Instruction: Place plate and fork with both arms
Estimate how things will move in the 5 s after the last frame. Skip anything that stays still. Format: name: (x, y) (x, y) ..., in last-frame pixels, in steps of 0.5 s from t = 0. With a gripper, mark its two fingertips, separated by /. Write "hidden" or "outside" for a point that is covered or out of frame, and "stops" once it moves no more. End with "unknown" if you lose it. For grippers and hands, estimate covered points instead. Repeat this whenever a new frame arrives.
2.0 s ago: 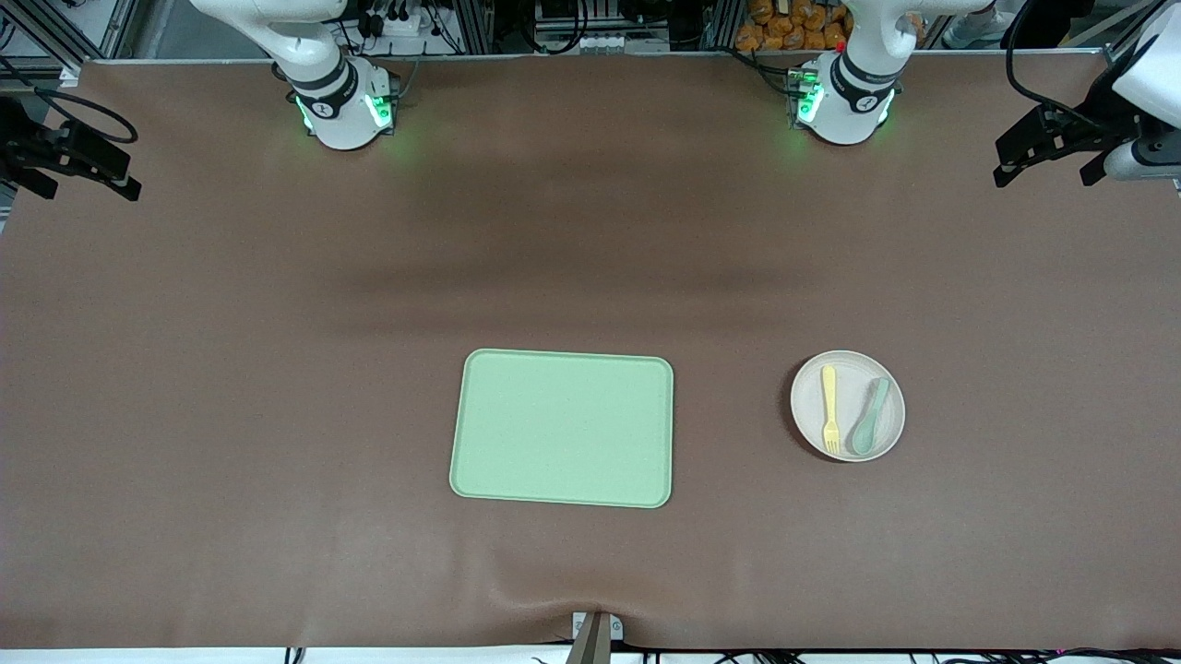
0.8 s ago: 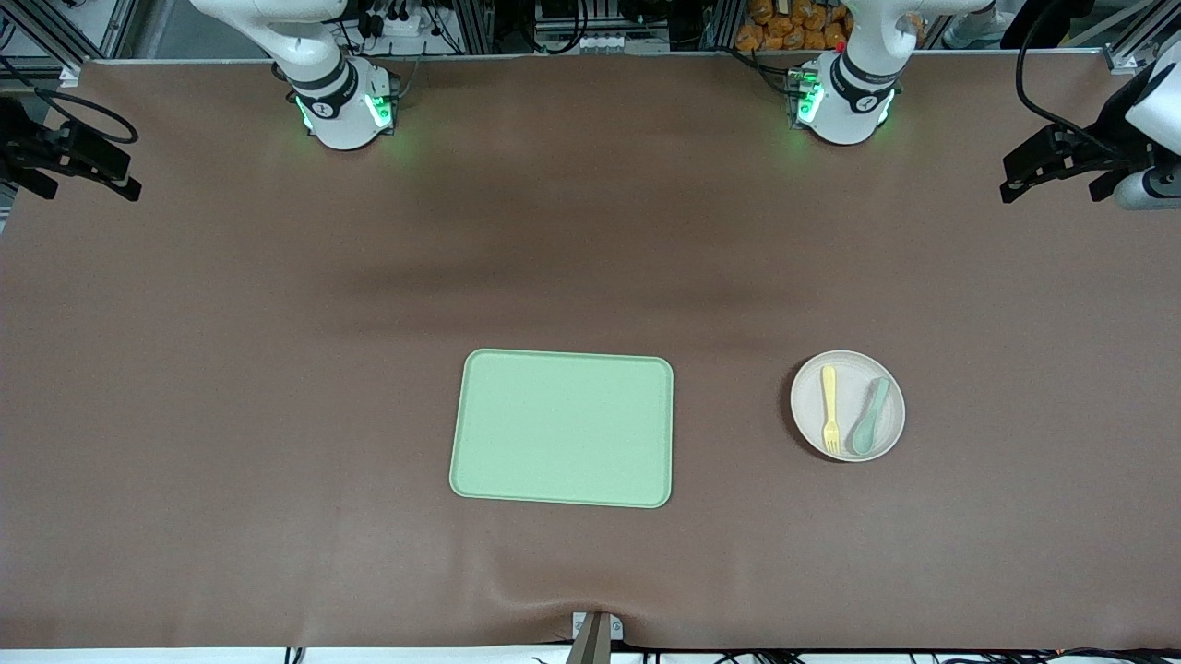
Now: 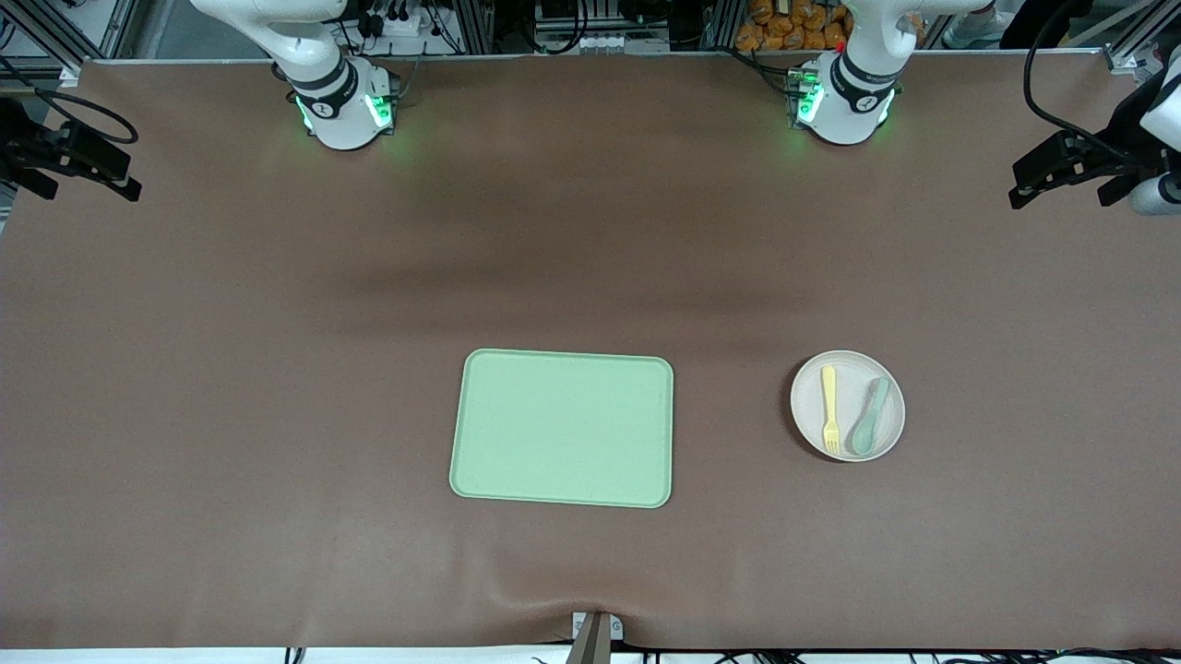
round beige plate: (847, 406) (847, 406) (847, 406) (847, 406) (847, 406) (847, 406) (847, 406) (832, 423) (794, 438) (726, 439) (655, 430)
yellow fork: (830, 408) (830, 408) (830, 408) (830, 408) (830, 408) (830, 408) (830, 408) (819, 428) (782, 445) (711, 448) (641, 441)
pale green spoon: (871, 417) (871, 417) (871, 417) (871, 417) (871, 417) (871, 417) (871, 417) (858, 430) (823, 440) (755, 440) (684, 430)
robot's left gripper: (1016, 202)/(1097, 198) (1002, 241)/(1078, 237) (956, 327)/(1021, 322) (905, 389)/(961, 385) (896, 418)/(946, 413) (885, 419)/(921, 416) (886, 417)/(911, 415) (892, 420)/(898, 419) (853, 427)/(855, 427) (778, 427)/(781, 427) (684, 406)/(686, 406)
robot's right gripper: (59, 191)/(136, 194) (60, 192)/(137, 195) (84, 204)/(160, 204) (158, 271)/(227, 267) (244, 298)/(308, 288) (254, 314)/(317, 304) (263, 319)/(325, 308) stops

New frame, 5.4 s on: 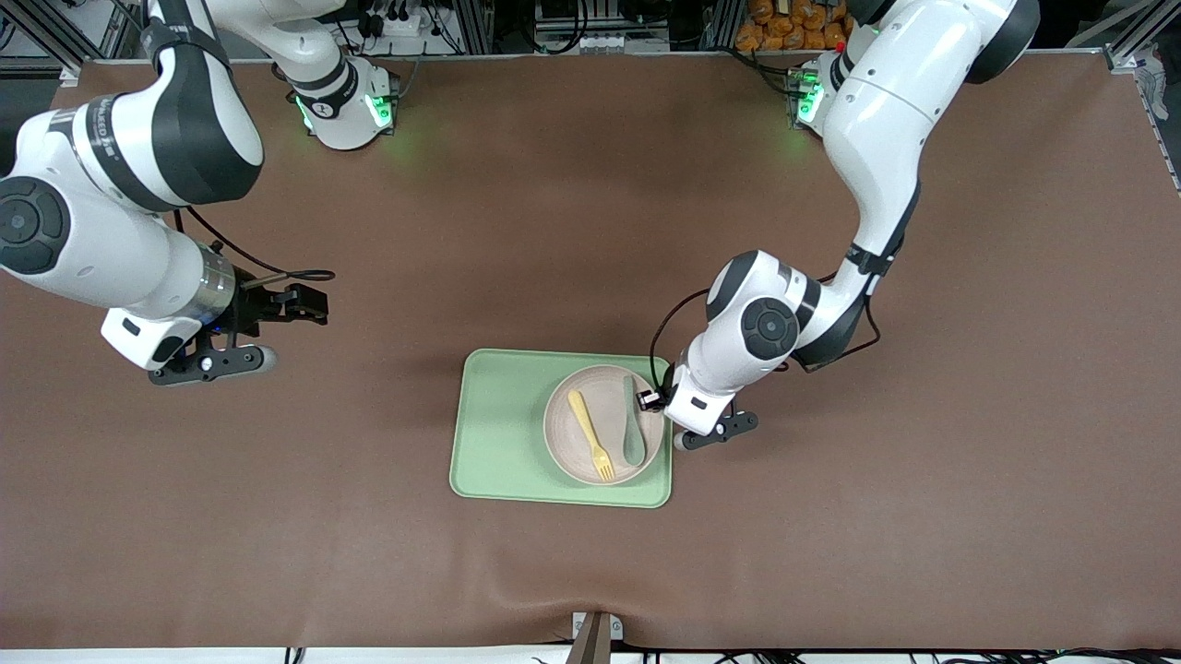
round beige plate: (603, 424) (584, 427) stops
yellow fork: (590, 435) (571, 438) stops
pale green spoon: (633, 422) (612, 425) stops
robot's left gripper: (652, 406)/(654, 405) (624, 409)/(626, 408) (615, 428)/(649, 420) (766, 419)/(821, 398) (957, 399)/(1021, 381) (1059, 301)/(1133, 283) (1101, 265)/(1176, 247) (1114, 263)/outside (1093, 260)/(1171, 245) (1097, 257)/(1177, 244) (1083, 254)/(1165, 245)
robot's right gripper: (259, 327)/(322, 317) (234, 339)/(295, 331) (274, 352)/(333, 339) (376, 374)/(430, 352) (451, 381)/(502, 349) (484, 422)/(530, 385) (526, 441)/(569, 410) (532, 442)/(575, 414) stops

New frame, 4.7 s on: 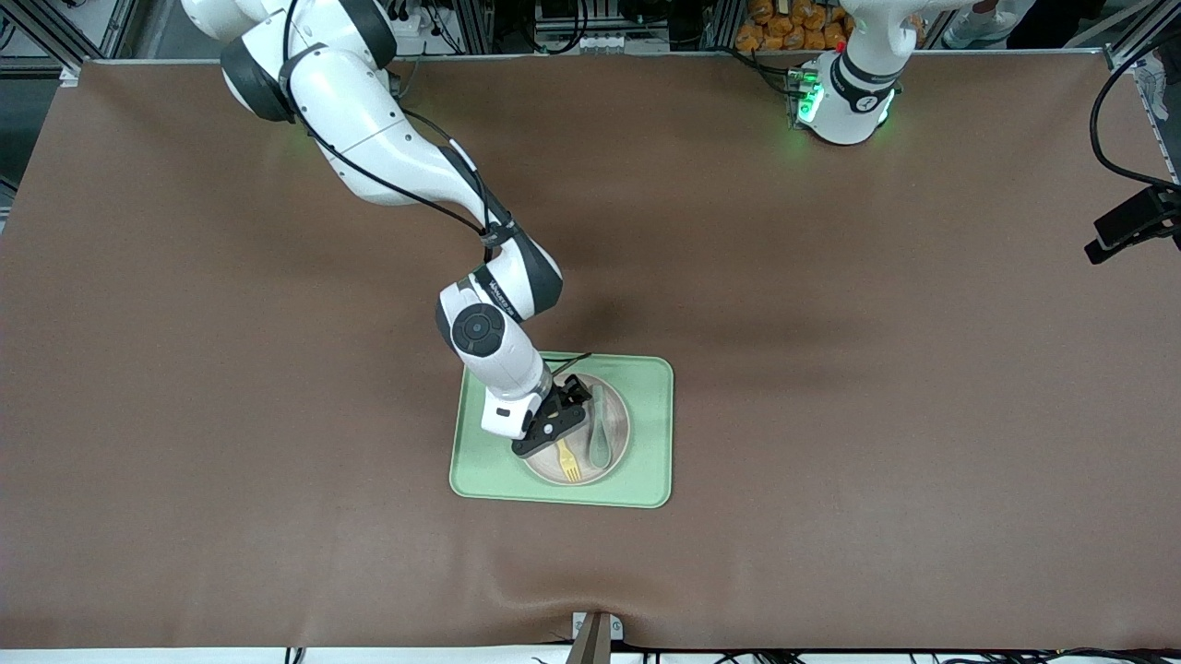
yellow fork: (559, 439) (568, 439) (569, 445) (541, 461) (505, 480) (480, 486) (477, 471) (490, 451) (491, 439) (493, 428) (493, 426)
robot's right gripper: (536, 434)/(579, 410) (545, 436)/(574, 420) (559, 433)/(563, 431) (560, 437)/(564, 434) (532, 455)/(537, 454) (471, 462)/(476, 461) (482, 451)/(487, 451) (500, 419)/(505, 419) (497, 411)/(507, 412) (459, 412)/(504, 417) (342, 396)/(398, 400)

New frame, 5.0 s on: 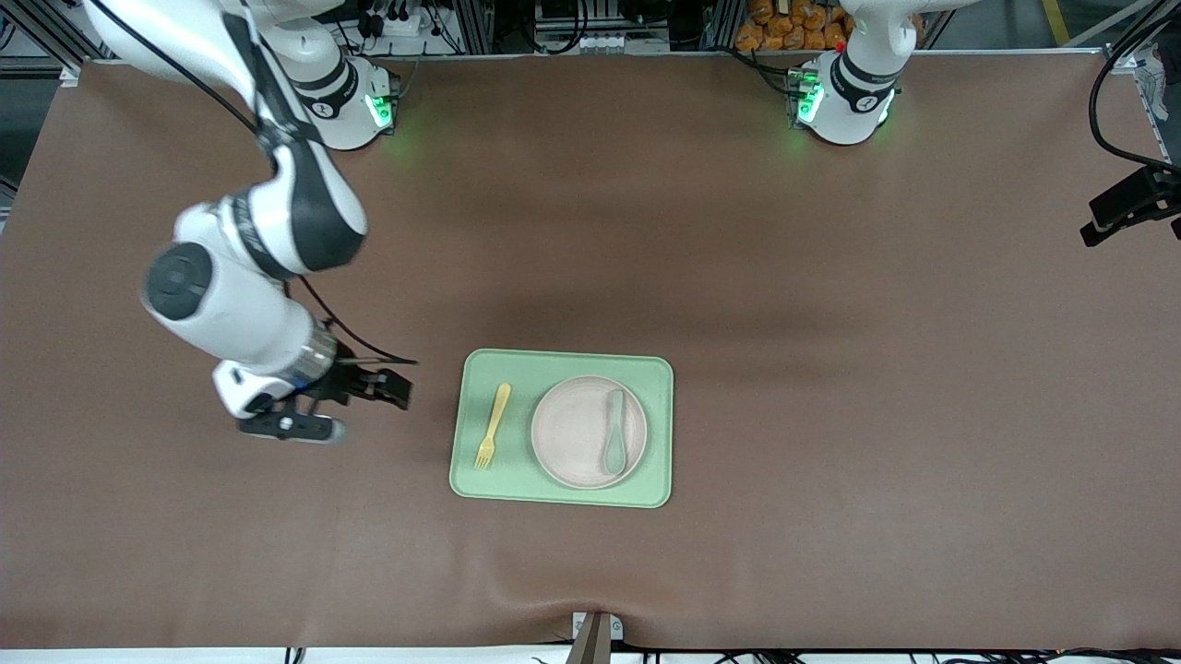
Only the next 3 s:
robot's left gripper: (1089, 239)/(1172, 232) (1085, 238)/(1167, 232) (1087, 238)/(1169, 232) (1084, 234)/(1165, 228) (1043, 229)/(1124, 228) (1017, 225)/(1096, 227) (1009, 215)/(1090, 217)
robot's right gripper: (350, 398)/(405, 403) (208, 328)/(270, 329) (117, 245)/(189, 245) (106, 227)/(181, 224) (95, 227)/(170, 225) stops

